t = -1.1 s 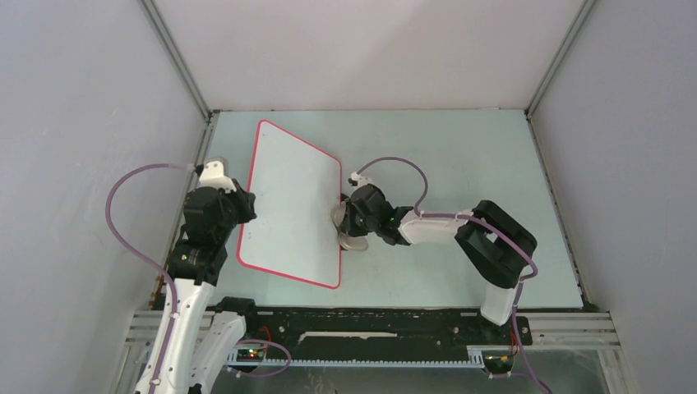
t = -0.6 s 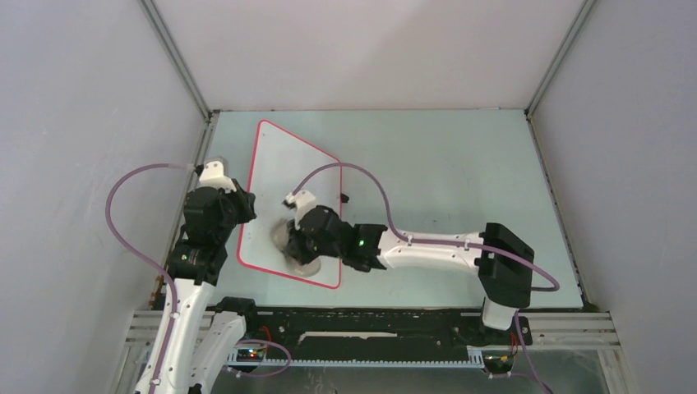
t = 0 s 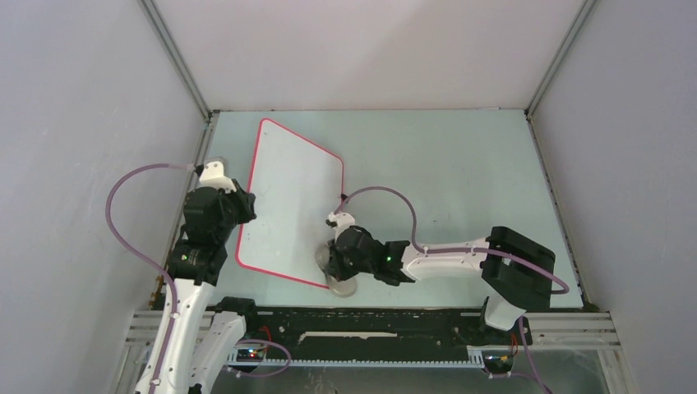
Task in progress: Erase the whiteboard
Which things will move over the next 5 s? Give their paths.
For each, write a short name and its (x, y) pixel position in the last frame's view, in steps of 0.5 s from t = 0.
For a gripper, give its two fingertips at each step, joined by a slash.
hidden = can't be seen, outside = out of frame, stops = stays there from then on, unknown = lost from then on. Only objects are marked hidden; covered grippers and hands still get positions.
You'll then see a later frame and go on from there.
grey sponge eraser: (337, 270) (317, 256) (340, 261) (323, 263) (316, 260) (340, 256) (277, 238) (273, 231) (300, 195) (270, 177) (298, 159)
robot's right gripper: (329, 271)/(329, 271) (317, 262)/(317, 262) (323, 256)/(323, 256) (331, 262)/(331, 262) (311, 258)/(311, 258) (332, 255)/(332, 255) (255, 240)/(255, 240) (266, 228)/(266, 228) (289, 193)/(289, 193) (256, 175)/(256, 175) (304, 161)/(304, 161)

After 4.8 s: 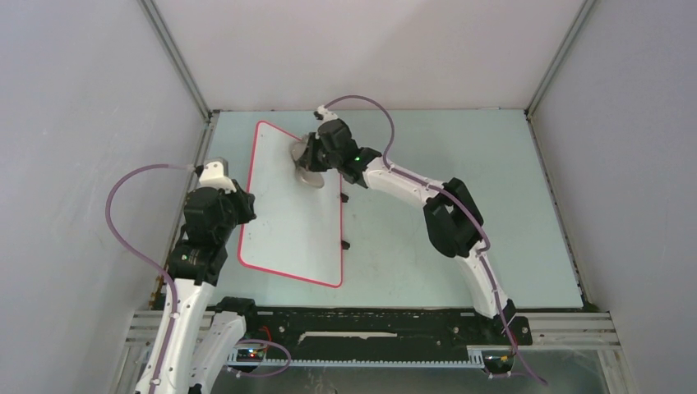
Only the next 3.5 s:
grey sponge eraser: (307, 163) (278, 151) (295, 150) (333, 171) (374, 193) (407, 223) (426, 245) (426, 245)
robot's left gripper: (250, 197)/(253, 196) (252, 198)/(255, 198) (252, 198)/(255, 198) (252, 197)/(255, 197) (251, 198)/(256, 197) (243, 203)/(264, 199) (223, 198)/(257, 191) (232, 178)/(262, 192)
robot's right gripper: (299, 163)/(299, 163) (268, 152)/(268, 152) (289, 150)/(289, 150) (335, 172)/(335, 172) (364, 184)/(364, 184) (416, 233)/(416, 233) (412, 225)/(442, 221) (490, 196)/(524, 189)

